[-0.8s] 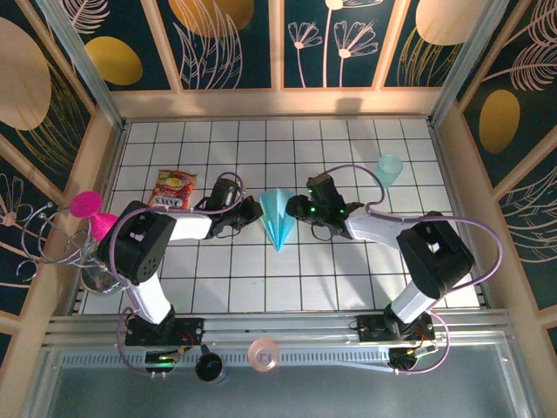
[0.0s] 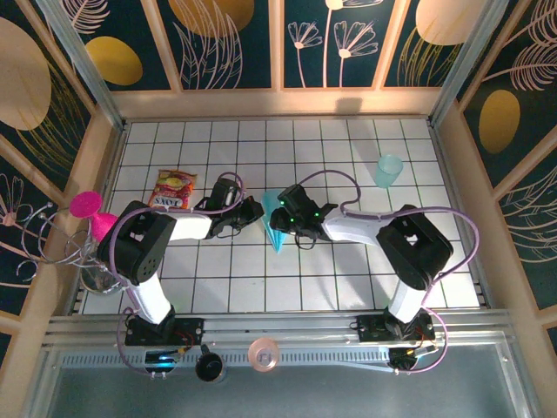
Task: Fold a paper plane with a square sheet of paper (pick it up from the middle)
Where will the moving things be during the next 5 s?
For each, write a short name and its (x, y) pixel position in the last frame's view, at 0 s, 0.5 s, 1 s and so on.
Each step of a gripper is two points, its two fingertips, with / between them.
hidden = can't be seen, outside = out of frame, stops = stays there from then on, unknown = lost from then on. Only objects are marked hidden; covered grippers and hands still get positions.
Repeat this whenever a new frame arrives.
blue paper plane: (278, 215) (278, 215) (278, 215) (278, 216) (278, 216) (282, 217) (300, 190) (306, 177) (307, 173) stops
robot's left gripper: (262, 212)/(262, 212) (262, 212)/(262, 212) (263, 212)/(263, 212) (263, 212)/(263, 212) (262, 213)/(264, 212) (241, 207)/(253, 199) (217, 203)/(240, 192) (215, 204)/(239, 193) (217, 206)/(241, 196) stops
robot's right gripper: (275, 221)/(287, 223) (276, 222)/(291, 226) (266, 226)/(281, 228) (273, 226)/(282, 227) (273, 225)/(281, 226) (283, 225)/(284, 226) (304, 199)/(304, 199) (304, 179)/(304, 179) (304, 183)/(311, 182) (302, 182)/(313, 182) (303, 178)/(314, 178)

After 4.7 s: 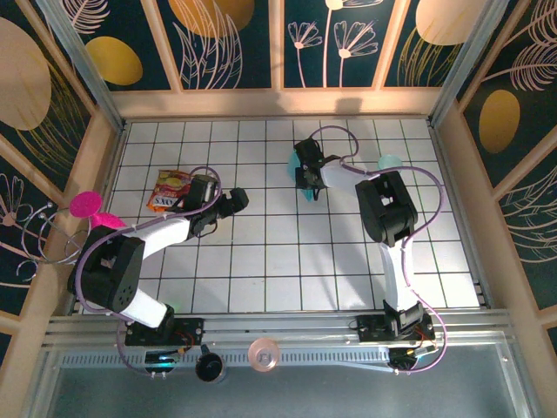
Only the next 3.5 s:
robot's left gripper: (218, 209)/(242, 198) (218, 209)/(242, 198) (211, 184)/(237, 174) (173, 188)/(204, 180) (152, 193)/(185, 185) stops
robot's right gripper: (303, 181)/(314, 181) (303, 177)/(313, 177) (306, 155)/(322, 156) (379, 164)/(405, 177) (408, 198)/(433, 213) (397, 190)/(422, 200) (383, 189)/(408, 194) (381, 185)/(410, 192)

